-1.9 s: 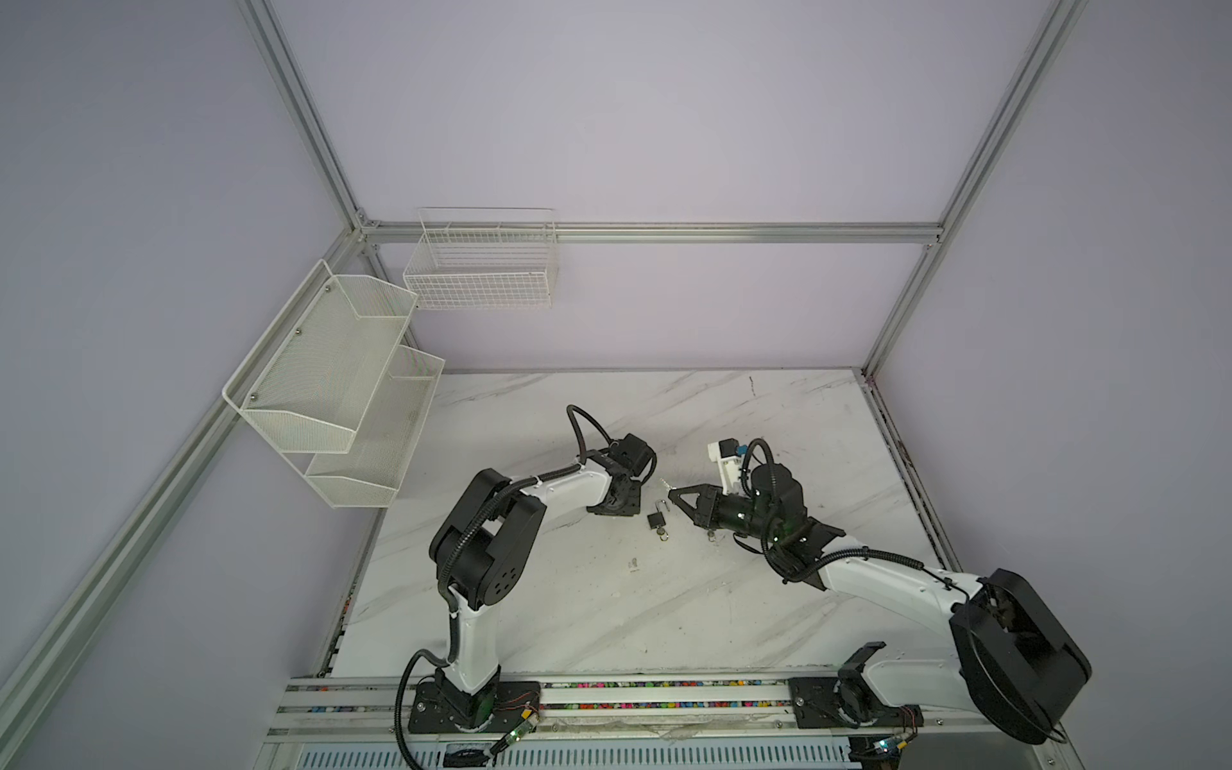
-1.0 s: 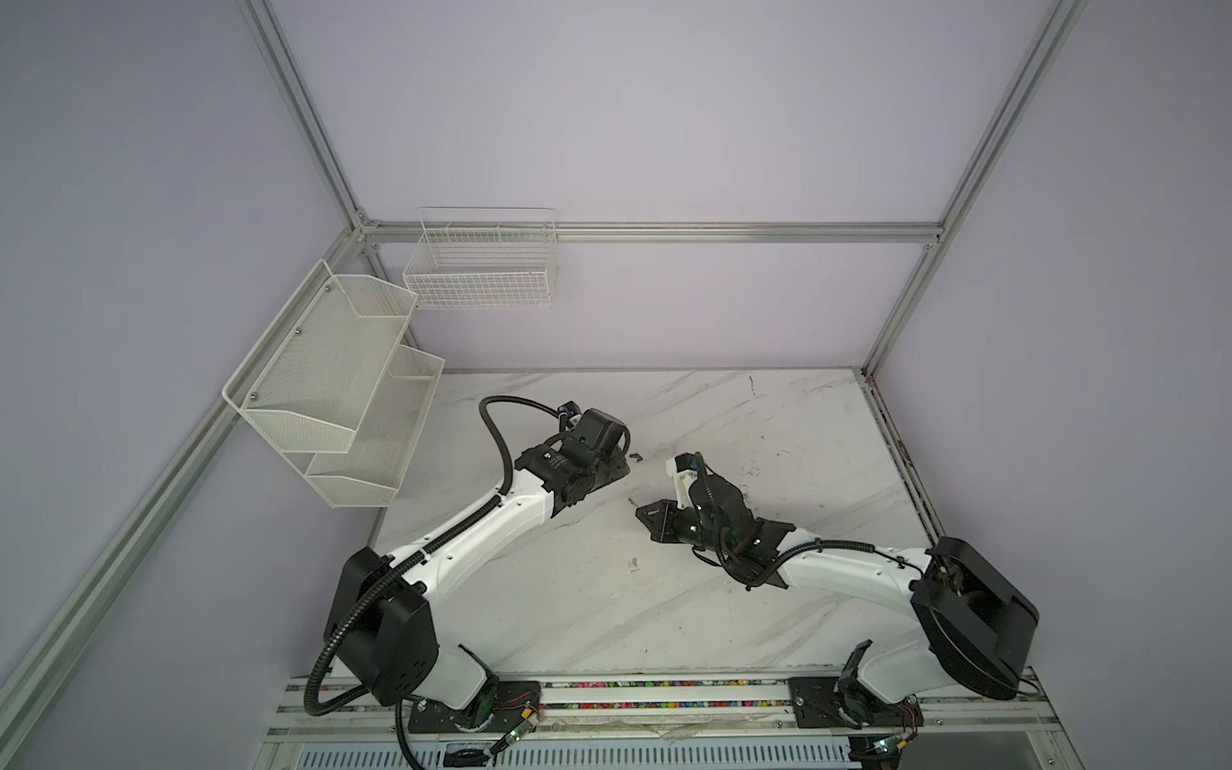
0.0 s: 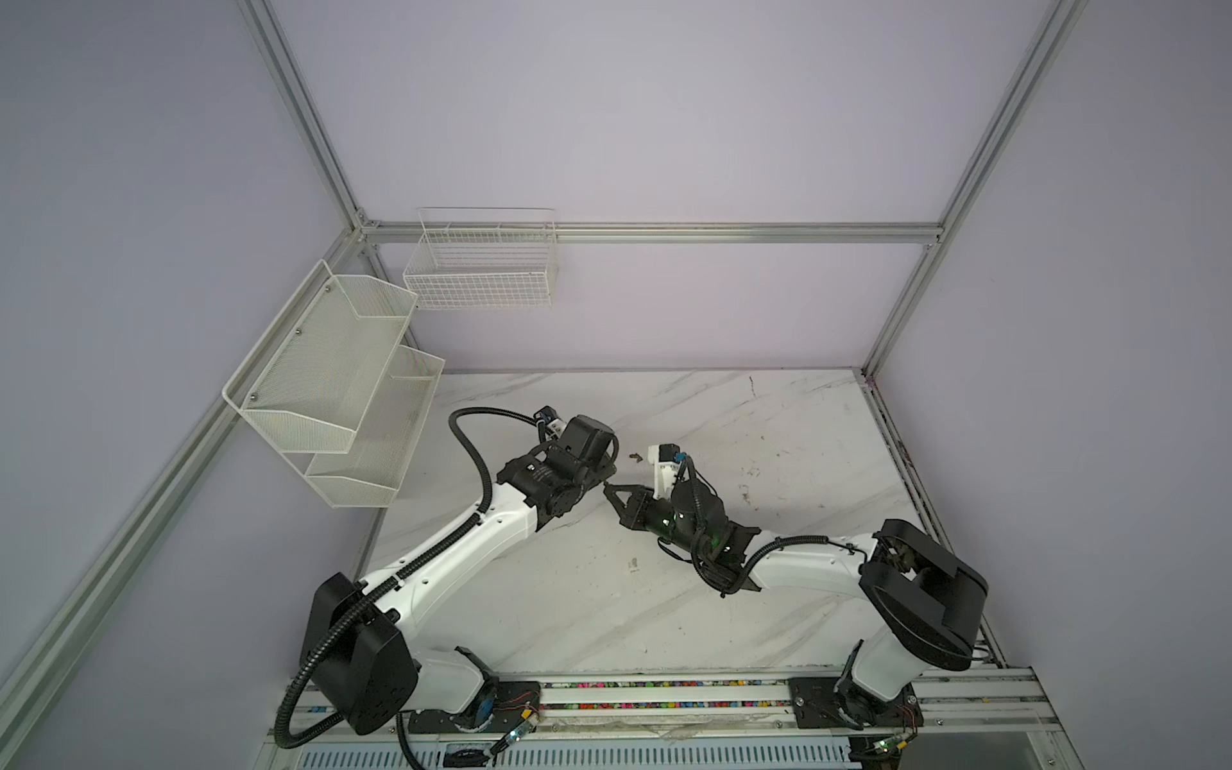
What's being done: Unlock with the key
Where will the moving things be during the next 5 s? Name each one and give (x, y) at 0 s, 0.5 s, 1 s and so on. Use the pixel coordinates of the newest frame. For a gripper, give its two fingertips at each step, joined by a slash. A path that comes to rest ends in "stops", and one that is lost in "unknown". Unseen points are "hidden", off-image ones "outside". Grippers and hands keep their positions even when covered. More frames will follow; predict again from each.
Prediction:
small silver key: (604, 485) (601, 483) (598, 484) (597, 483) (597, 481) (597, 481) hidden hidden (610, 440) (628, 448) (630, 445)
robot's left gripper: (584, 467)/(599, 457) (584, 465)/(599, 455) (580, 467)/(595, 457) (579, 465)/(594, 455) (580, 463)/(594, 453) (579, 464)/(594, 453) (578, 464)/(593, 453) (586, 453)/(600, 442) (614, 468)/(616, 467) (582, 460)/(603, 445) (601, 443)/(623, 426)
robot's right gripper: (606, 490)/(608, 490) (603, 489)/(605, 489) (600, 490)/(602, 491) (599, 488)/(601, 488) (599, 485)/(602, 485) (598, 482)/(601, 483) (590, 475)/(591, 476) (599, 458)/(600, 459) (610, 440)/(611, 442) (630, 449)/(632, 449) (632, 446)/(635, 445)

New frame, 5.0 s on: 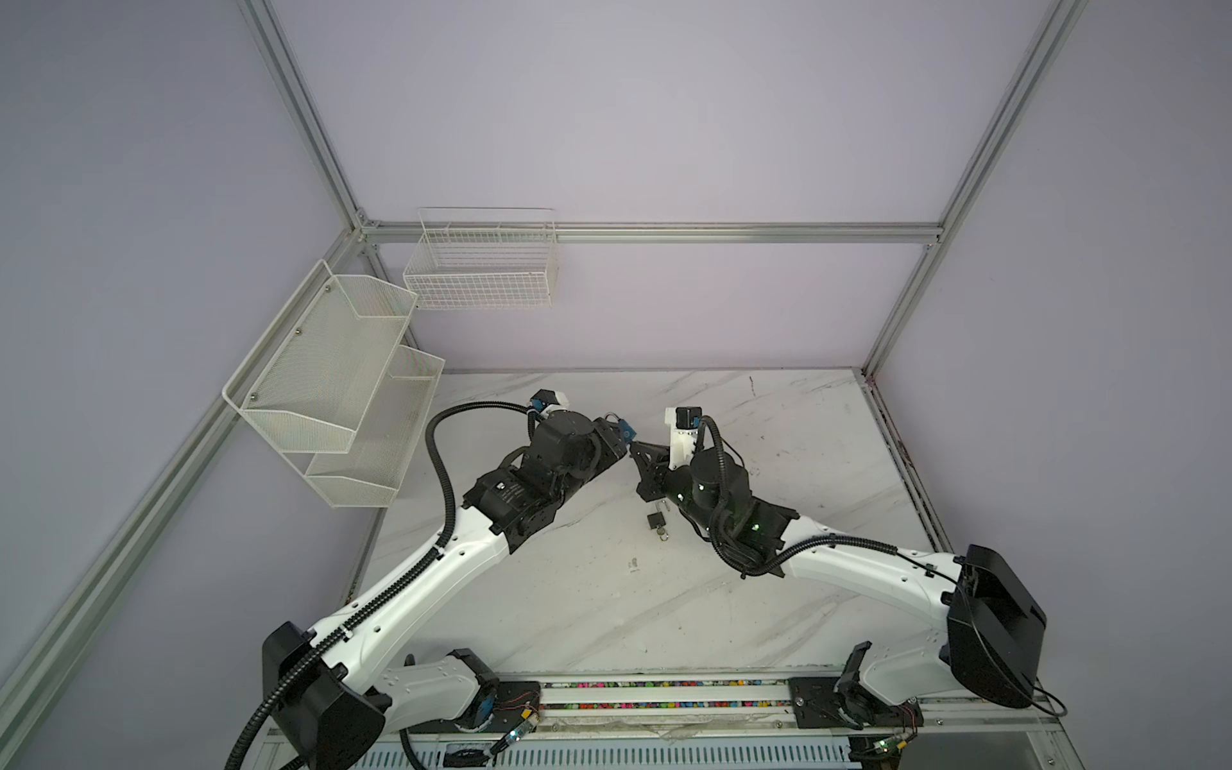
large blue padlock: (620, 429) (620, 427) (620, 427) (620, 427) (620, 426) (617, 418) (616, 413) (615, 416) (611, 425) (601, 445) (604, 460)
robot's left gripper: (599, 444)/(622, 427) (612, 439)/(632, 420) (618, 437)/(635, 419) (623, 434)/(635, 420) (622, 432)/(633, 419) (621, 420)/(631, 408) (619, 419)/(630, 407) (620, 417)/(630, 405) (608, 430)/(620, 419) (593, 439)/(611, 438) (604, 459)/(620, 467)
robot's right gripper: (632, 446)/(635, 446) (632, 447)/(635, 447) (632, 448)/(635, 447) (633, 446)/(636, 445) (631, 446)/(634, 446) (625, 436)/(628, 437) (623, 436)/(625, 437) (624, 435)/(625, 436) (621, 456)/(631, 459) (647, 445)/(675, 446) (617, 452)/(650, 445)

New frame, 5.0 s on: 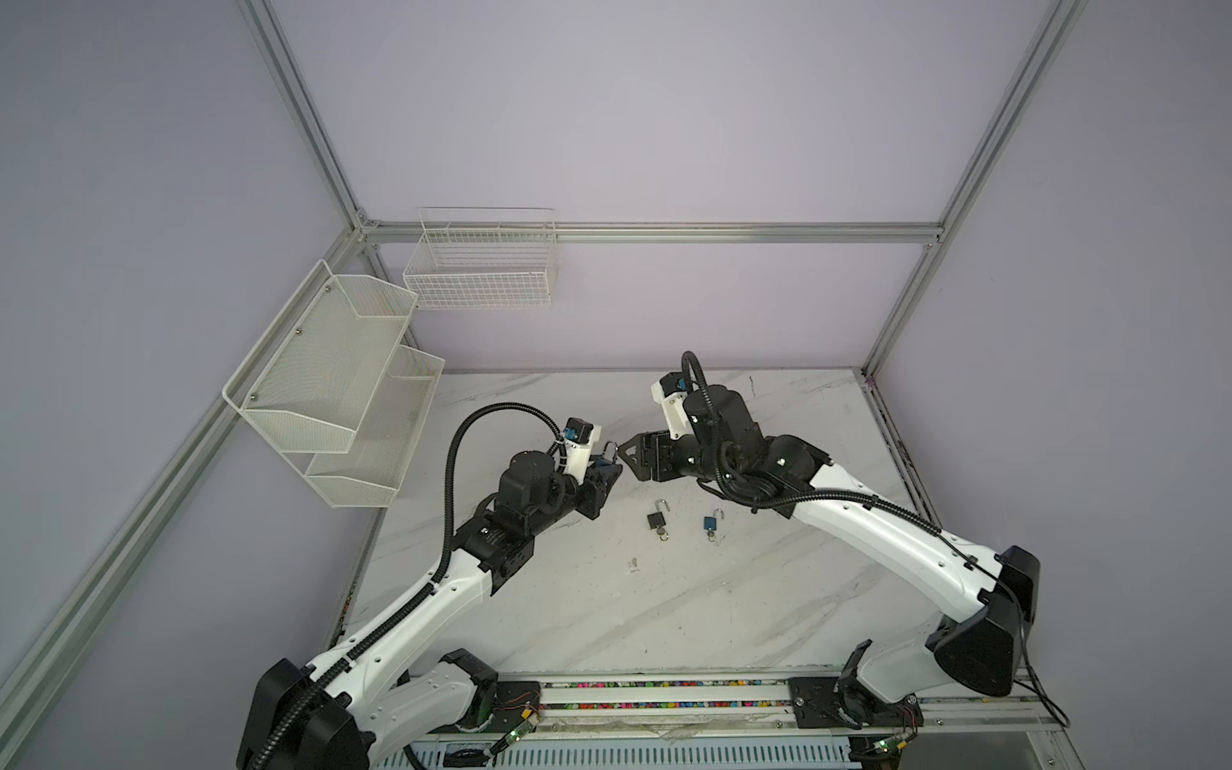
robot's left gripper: (604, 459)/(620, 468) (604, 459)/(619, 468) (601, 460)/(617, 470) (600, 460)/(616, 471) (601, 459)/(617, 469) (603, 462)/(619, 474) (604, 459)/(619, 470) (603, 453)/(619, 465) (588, 482)/(605, 484) (589, 534)/(606, 533) (591, 537)/(608, 535)
robot's right gripper: (619, 451)/(652, 445) (605, 444)/(640, 435) (601, 440)/(638, 430) (607, 436)/(644, 425) (598, 443)/(635, 430) (608, 443)/(645, 431) (616, 443)/(653, 430) (630, 444)/(669, 429) (685, 432)/(730, 430) (685, 454)/(725, 459) (688, 447)/(726, 454)

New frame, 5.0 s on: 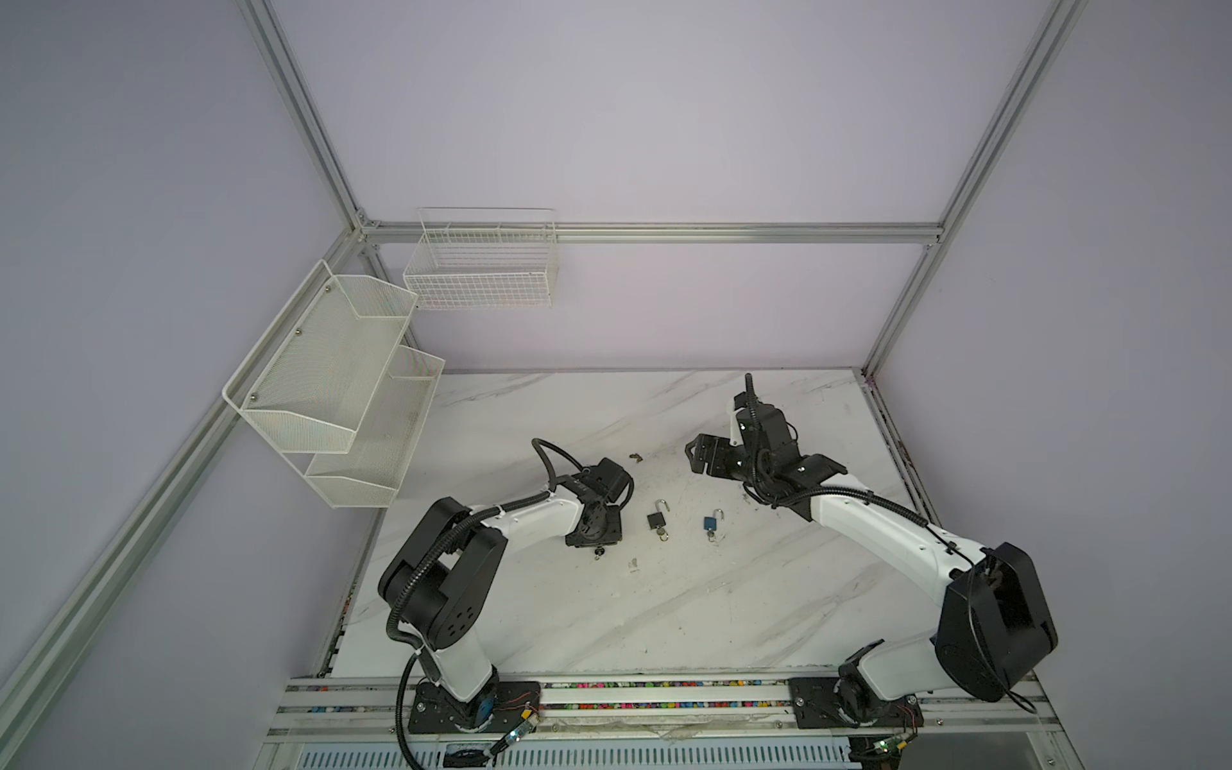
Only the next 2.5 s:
robot's left gripper: (591, 537)/(609, 535) (589, 536)/(606, 535) (574, 522)/(606, 517) (442, 476)/(493, 457) (454, 478)/(504, 472) (470, 473)/(519, 470)
robot's right gripper: (688, 448)/(726, 454) (693, 445)/(731, 453) (726, 418)/(768, 430) (808, 435)/(852, 456) (795, 438)/(840, 448) (787, 442)/(832, 447)

